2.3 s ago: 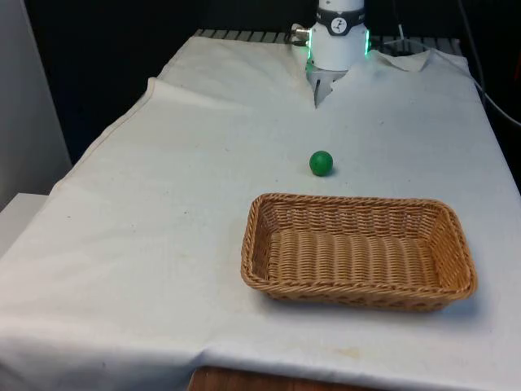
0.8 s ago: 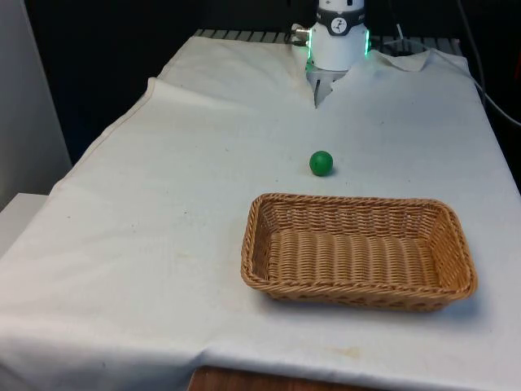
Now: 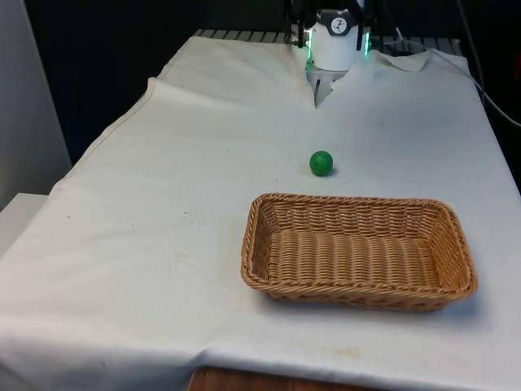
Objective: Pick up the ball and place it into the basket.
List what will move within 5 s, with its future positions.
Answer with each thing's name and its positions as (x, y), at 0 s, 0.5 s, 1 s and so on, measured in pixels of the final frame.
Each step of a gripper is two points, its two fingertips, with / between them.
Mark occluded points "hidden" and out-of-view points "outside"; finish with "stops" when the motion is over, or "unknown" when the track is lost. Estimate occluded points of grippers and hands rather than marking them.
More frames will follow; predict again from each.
green ball: (321, 163) (321, 163) (321, 163) (321, 163) (321, 163) (321, 163) (319, 163) (322, 158) (335, 142) (345, 123) (348, 106)
black two-finger gripper: (300, 46)/(358, 49) (308, 67)/(365, 70) (305, 93)/(360, 97) (291, 116)/(345, 120) (289, 132)/(343, 133) (292, 153)/(343, 157) (299, 164)/(337, 167) (308, 164)/(336, 165) (320, 149)/(349, 150) (330, 131)/(361, 131) (332, 115)/(365, 115)

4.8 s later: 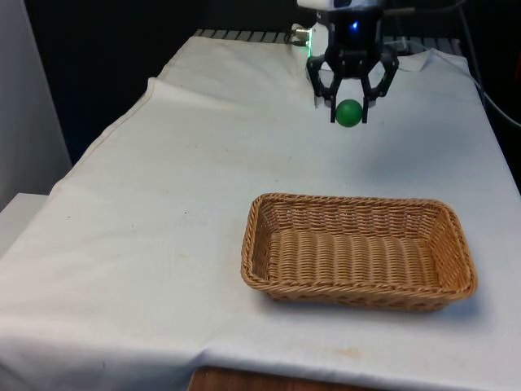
green ball: (348, 113) (348, 95) (348, 113) (349, 149) (352, 185) (353, 223) (356, 244) (354, 232) stops
black two-finger gripper: (333, 121)/(365, 122) (331, 104)/(366, 104) (330, 122)/(366, 123) (330, 158)/(367, 160) (333, 193)/(371, 196) (335, 231)/(372, 234) (337, 251)/(374, 253) (322, 243)/(389, 247) (334, 224)/(403, 227) (348, 191)/(421, 193) (353, 153)/(426, 152)

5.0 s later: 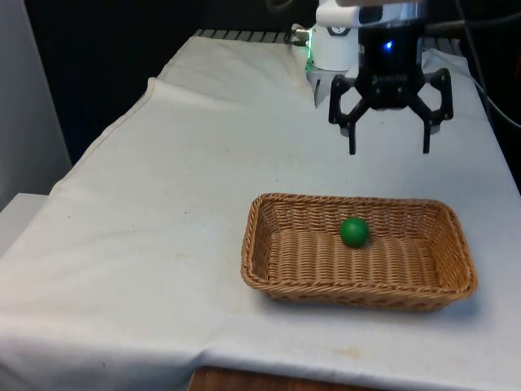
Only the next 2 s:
black two-finger gripper: (353, 153)/(426, 152) (348, 115)/(420, 112) (341, 93)/(410, 89) (331, 75)/(397, 73) (323, 60)/(386, 61)

